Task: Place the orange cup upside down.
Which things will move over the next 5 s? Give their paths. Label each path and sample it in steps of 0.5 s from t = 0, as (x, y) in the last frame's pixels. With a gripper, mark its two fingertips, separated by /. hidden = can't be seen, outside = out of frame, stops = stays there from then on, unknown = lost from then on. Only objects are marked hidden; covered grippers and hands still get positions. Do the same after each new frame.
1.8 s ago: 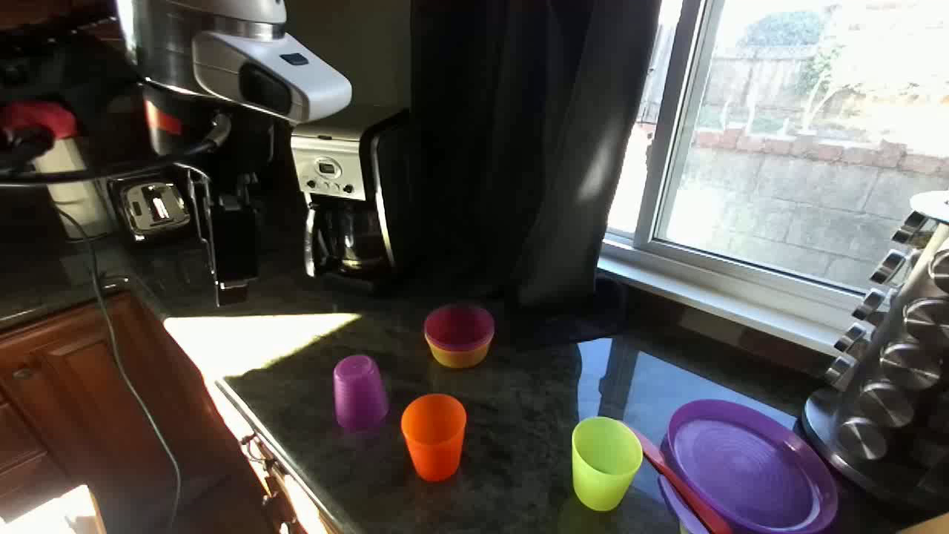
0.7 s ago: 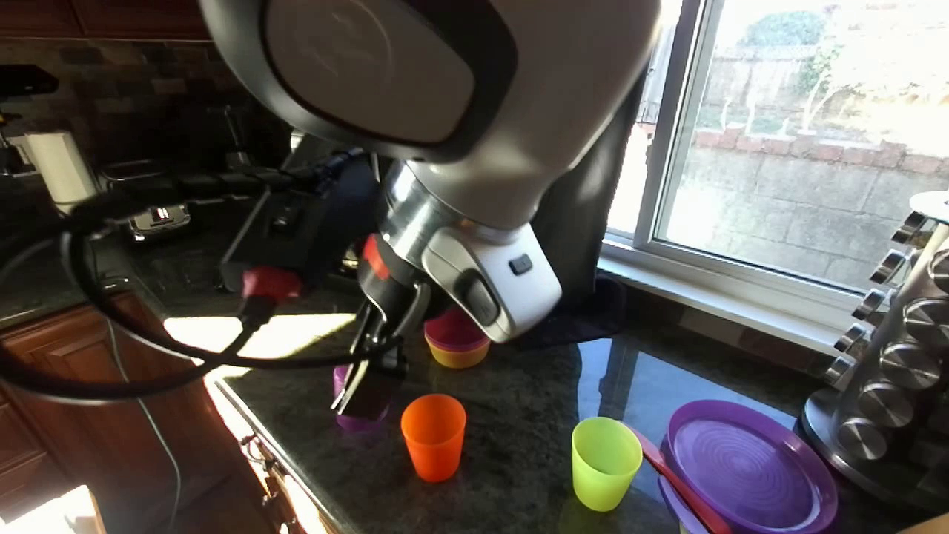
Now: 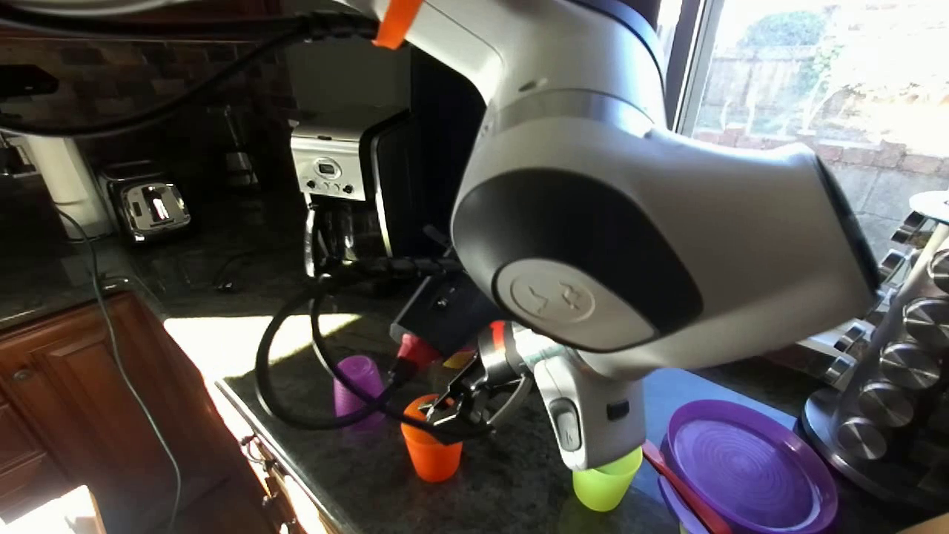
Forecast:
gripper: (427, 413)/(465, 346) (452, 424)/(504, 371) (449, 457)/(503, 404) (432, 499)/(484, 441) (428, 502)/(482, 447) (419, 499)/(474, 449) (414, 489)/(467, 442) stops

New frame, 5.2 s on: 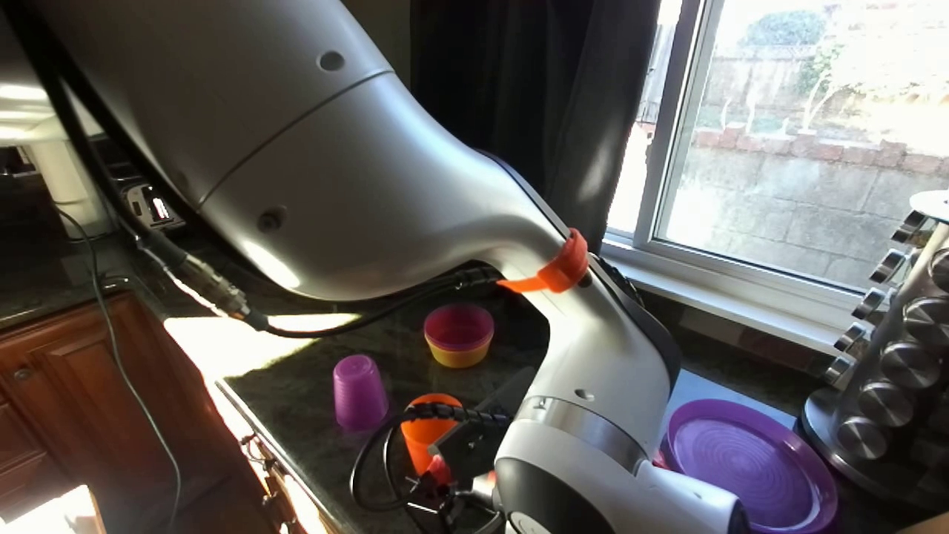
orange plastic cup: (434, 436) (436, 435) (437, 433) (439, 427) (442, 414) hidden (478, 393) (496, 400) (498, 404) (505, 390) (514, 369)
gripper: (410, 483)/(459, 439) (410, 483)/(459, 440) (417, 474)/(451, 444) (420, 467)/(454, 437) (439, 437)/(473, 407) (473, 431)/(508, 398) (493, 436)/(524, 396) (503, 433)/(526, 389) (497, 435)/(522, 390) (533, 436)/(552, 385) (544, 400)/(558, 350)

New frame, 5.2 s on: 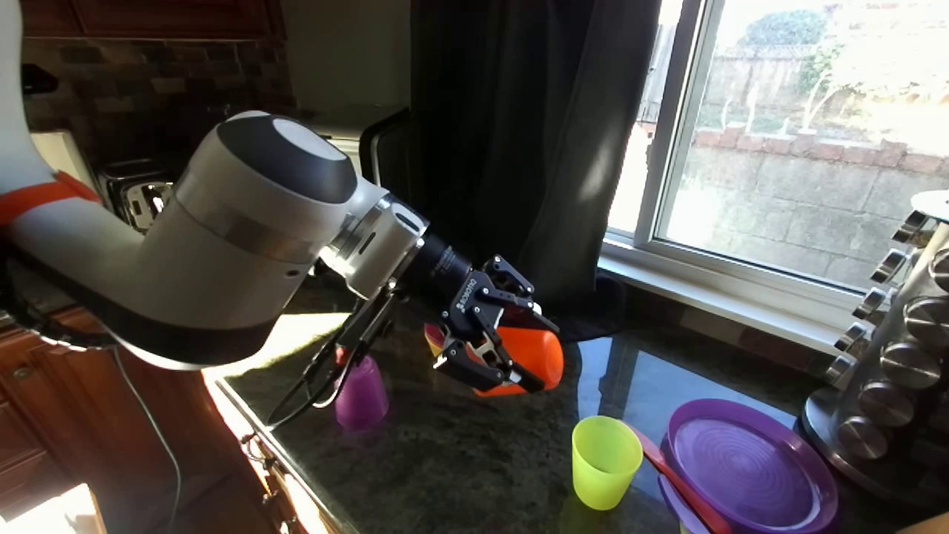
orange plastic cup: (517, 360) (524, 350) (549, 347) (569, 372) (568, 405) (565, 412) (563, 410) (558, 415) (562, 427) (556, 437) (550, 442)
lime green plastic cup: (605, 463) (605, 463) (605, 463) (605, 463) (611, 464) (613, 465) (615, 466) (618, 467) (627, 473) stops
gripper: (540, 386)/(551, 340) (540, 366)/(546, 325) (576, 344)/(577, 306) (595, 372)/(595, 332) (592, 423)/(591, 377) (594, 418)/(591, 374) (589, 415)/(588, 371) (580, 422)/(580, 378) (587, 432)/(588, 388) (582, 434)/(582, 375) (568, 436)/(573, 376)

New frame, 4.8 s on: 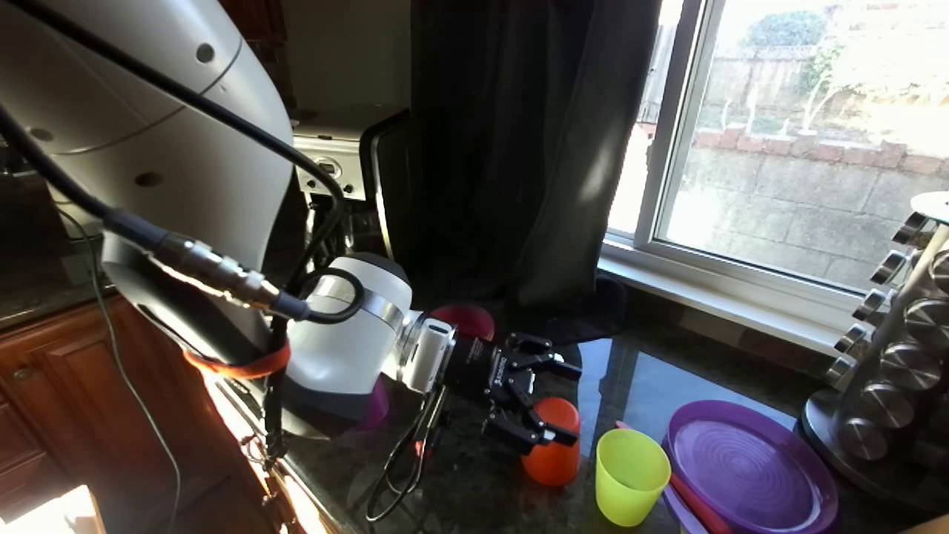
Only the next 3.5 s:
gripper: (575, 432)/(578, 374) (570, 440)/(579, 376) (587, 428)/(595, 356) (591, 461)/(589, 383) (569, 446)/(558, 377) (536, 425)/(518, 363) (540, 403)/(511, 340) (559, 393)/(522, 331)

